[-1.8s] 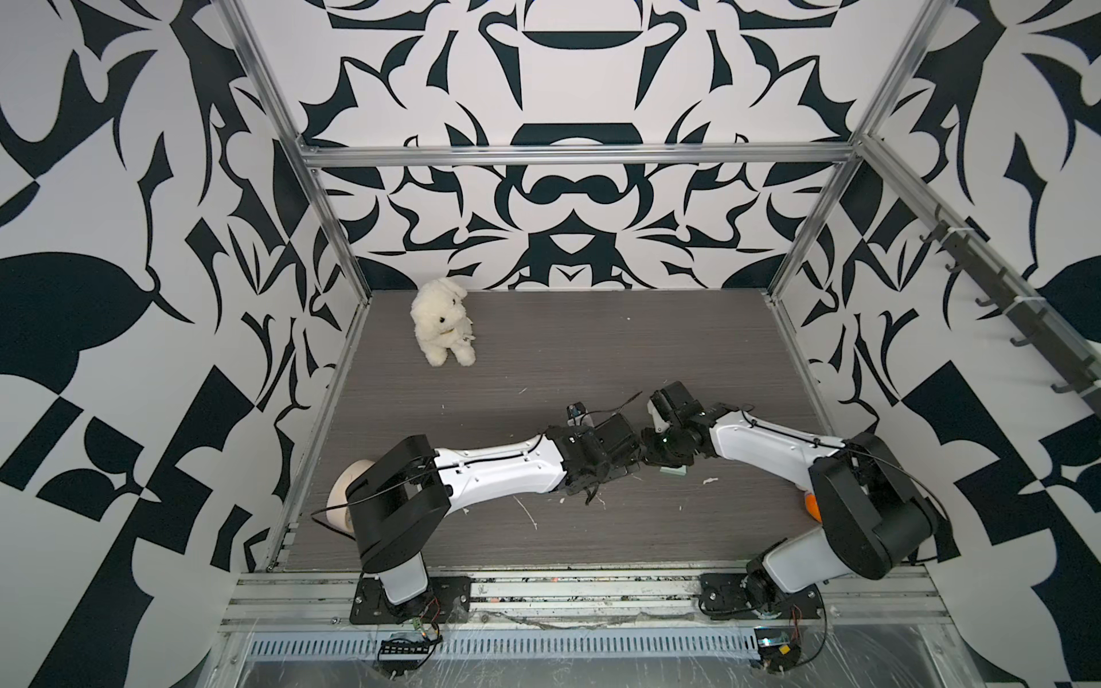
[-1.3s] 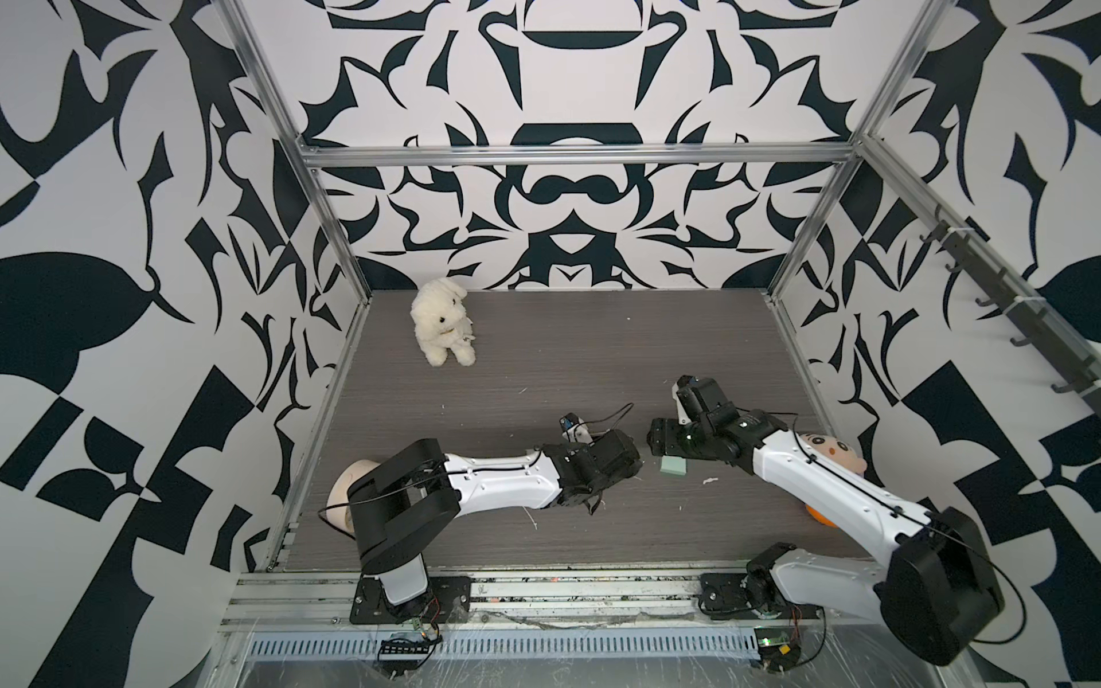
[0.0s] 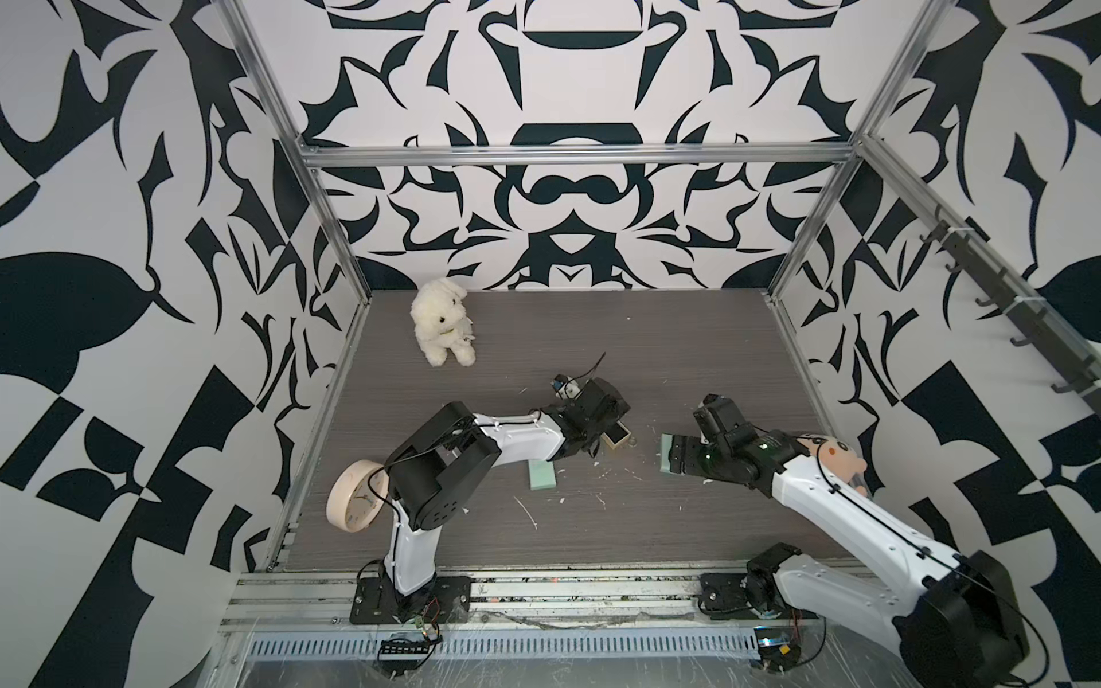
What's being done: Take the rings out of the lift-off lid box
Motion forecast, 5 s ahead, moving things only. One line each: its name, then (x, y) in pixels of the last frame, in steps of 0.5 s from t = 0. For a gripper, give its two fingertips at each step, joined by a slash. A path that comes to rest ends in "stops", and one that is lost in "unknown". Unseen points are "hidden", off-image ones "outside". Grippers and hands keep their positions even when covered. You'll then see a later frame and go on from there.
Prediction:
mint green box lid: (674, 456) (674, 456) (674, 456) (675, 456) (676, 456) (673, 452) (651, 433) (628, 427) (616, 427) stops
robot's left gripper: (592, 426)/(621, 398) (549, 382)/(591, 365) (469, 381)/(521, 378) (441, 392)/(492, 400) (420, 399)/(474, 404) stops
robot's right gripper: (670, 453)/(711, 461) (666, 459)/(703, 465) (659, 450)/(694, 455) (662, 449)/(692, 453) (665, 452)/(690, 455) (667, 452)/(688, 454) (648, 430)/(668, 431) (612, 429)/(631, 423) (603, 418)/(622, 412) stops

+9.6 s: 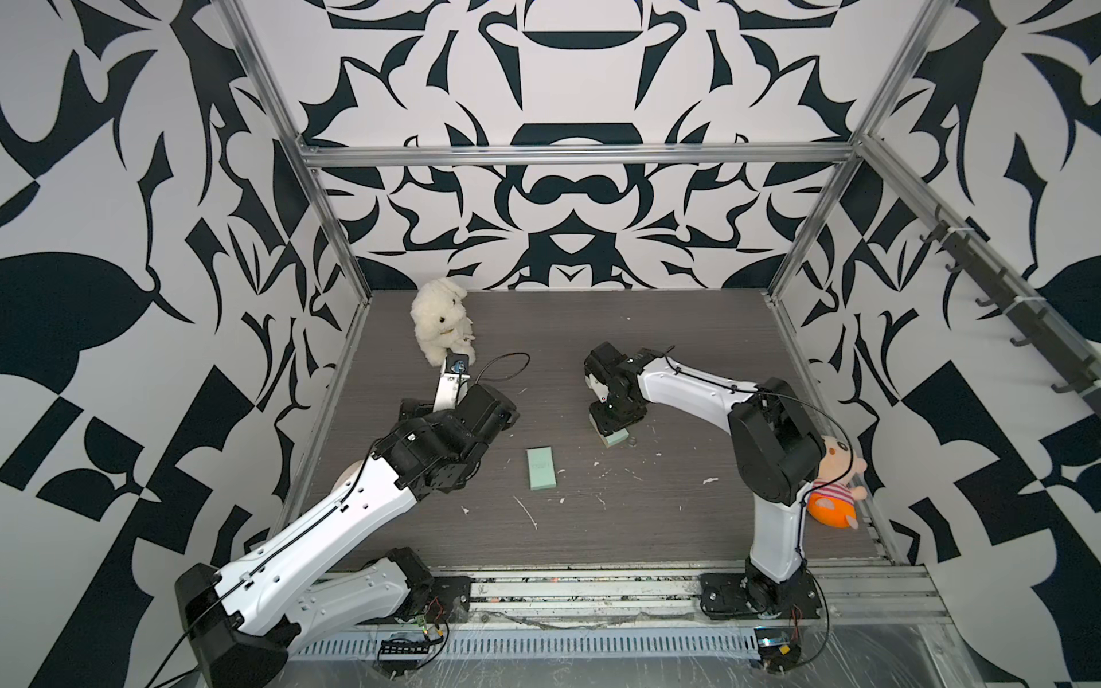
mint green box lid: (542, 468) (542, 468) (542, 468) (542, 468) (542, 468) hidden hidden (545, 466) (546, 466) (555, 459) (569, 447)
robot's left gripper: (413, 401)/(467, 405) (412, 401)/(466, 405) (411, 401)/(465, 404) (408, 402)/(463, 404) (398, 404)/(455, 401) (396, 404)/(453, 400) (395, 405)/(452, 400) (395, 405)/(452, 400) (400, 405)/(455, 402) (439, 413)/(490, 425) (491, 426)/(530, 456)
robot's right gripper: (599, 427)/(616, 419) (599, 425)/(618, 418) (591, 416)/(626, 403) (571, 402)/(616, 391) (559, 414)/(604, 411) (528, 466)/(566, 456) (519, 473)/(554, 463) (527, 467)/(557, 460) (531, 466)/(555, 461) (540, 453)/(564, 448) (559, 449)/(583, 444)

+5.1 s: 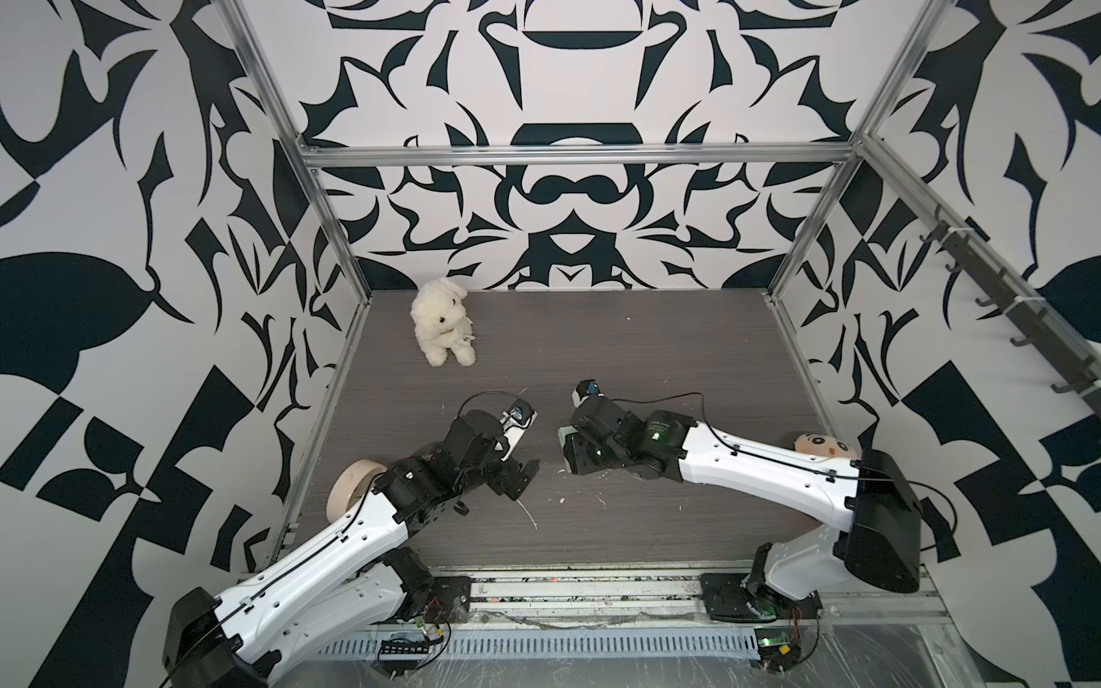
robot's left gripper: (501, 428)/(537, 462) (534, 452)/(551, 502) (550, 445)/(566, 497) (552, 443)/(568, 495) (550, 439)/(567, 490) (548, 438)/(565, 489) (547, 438)/(564, 486) (547, 439)/(563, 483) stops

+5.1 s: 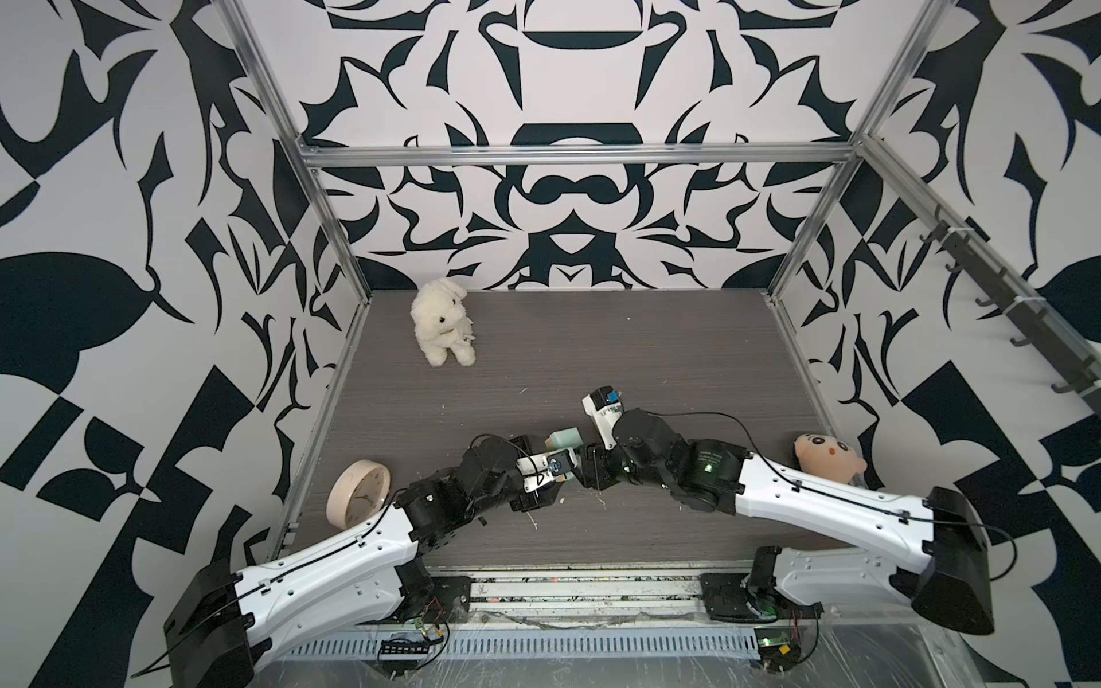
mint green box lid: (566, 449) (590, 444) (622, 448) (632, 457) (636, 467) (636, 485) hidden hidden (630, 494) stops
robot's left gripper: (547, 439)/(561, 477) (547, 440)/(562, 477) (553, 434)/(575, 465) (553, 453)/(580, 475) (549, 456)/(586, 479) (540, 431)/(584, 450) (462, 395)/(511, 390) (447, 383)/(496, 375) (438, 386)/(486, 377) stops
robot's right gripper: (561, 457)/(581, 449) (579, 451)/(600, 443) (613, 454)/(635, 448) (622, 463)/(644, 458) (626, 472)/(649, 468) (625, 490)/(649, 488) (615, 495)/(642, 494) (600, 467)/(624, 467) (564, 466)/(580, 466) (554, 461)/(569, 462) (556, 458)/(569, 458)

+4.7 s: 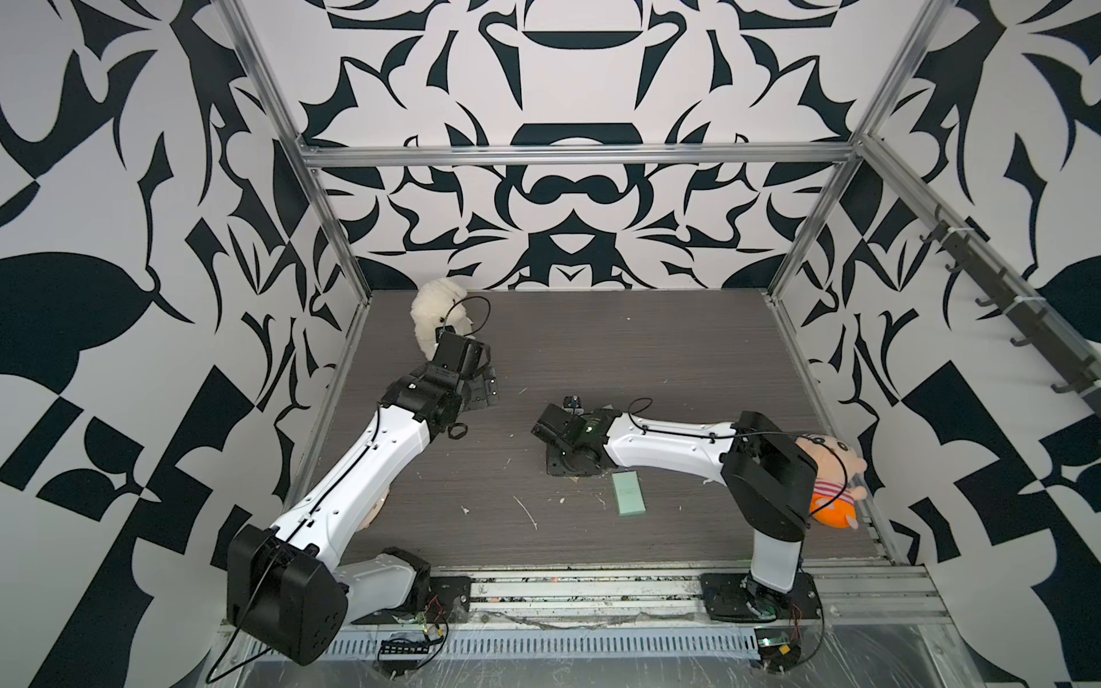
robot's left gripper: (438, 391)/(487, 383) (438, 392)/(486, 384) (439, 392)/(487, 385) (440, 393)/(487, 386) (440, 393)/(488, 386) (442, 397)/(489, 390) (443, 416)/(489, 399) (467, 450)/(512, 432) (500, 466)/(537, 453) (521, 477)/(548, 469) (525, 477)/(546, 471)

